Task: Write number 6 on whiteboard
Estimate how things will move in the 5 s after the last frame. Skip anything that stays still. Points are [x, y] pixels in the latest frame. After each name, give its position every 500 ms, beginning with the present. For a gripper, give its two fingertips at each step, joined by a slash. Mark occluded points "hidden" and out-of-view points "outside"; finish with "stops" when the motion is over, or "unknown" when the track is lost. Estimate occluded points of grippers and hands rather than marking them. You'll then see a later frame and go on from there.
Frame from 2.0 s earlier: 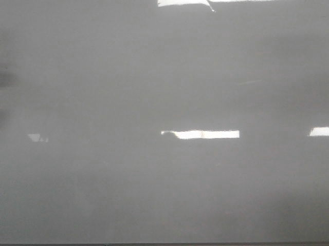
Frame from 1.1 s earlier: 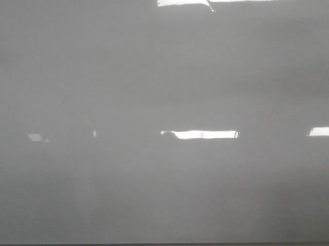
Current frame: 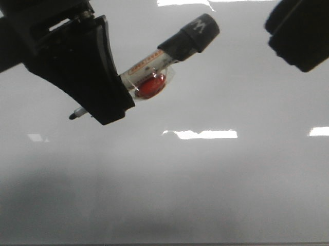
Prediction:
white marker with black cap and red attachment: [146, 70] [152, 73] [152, 74] [191, 63] [276, 27] [309, 13] [281, 14] [250, 34] [255, 54] [286, 58] [309, 60]
left gripper: [113, 119]/[124, 106] [120, 123]/[133, 111] [119, 125]/[132, 112] [88, 79]/[100, 65] outside outside outside outside outside outside [99, 78]/[114, 57]
right gripper: [284, 56]/[269, 30] [192, 80]/[182, 41] [188, 72]/[176, 49] [226, 57]/[214, 38] outside [328, 23]/[322, 7] [303, 18]/[298, 5] [268, 41]/[263, 29] outside outside outside

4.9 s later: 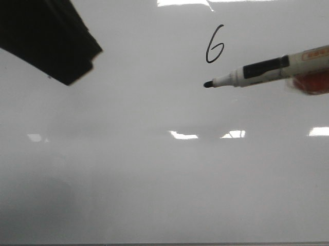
white marker with black cap and red attachment: [312, 62] [292, 46] [245, 38] [192, 31] [152, 26] hidden hidden hidden hidden hidden hidden
left gripper: [79, 75]/[93, 55] [218, 96]/[241, 70] [206, 84]/[227, 61] [160, 64]/[176, 47] [125, 50]/[138, 37] outside outside outside outside outside outside

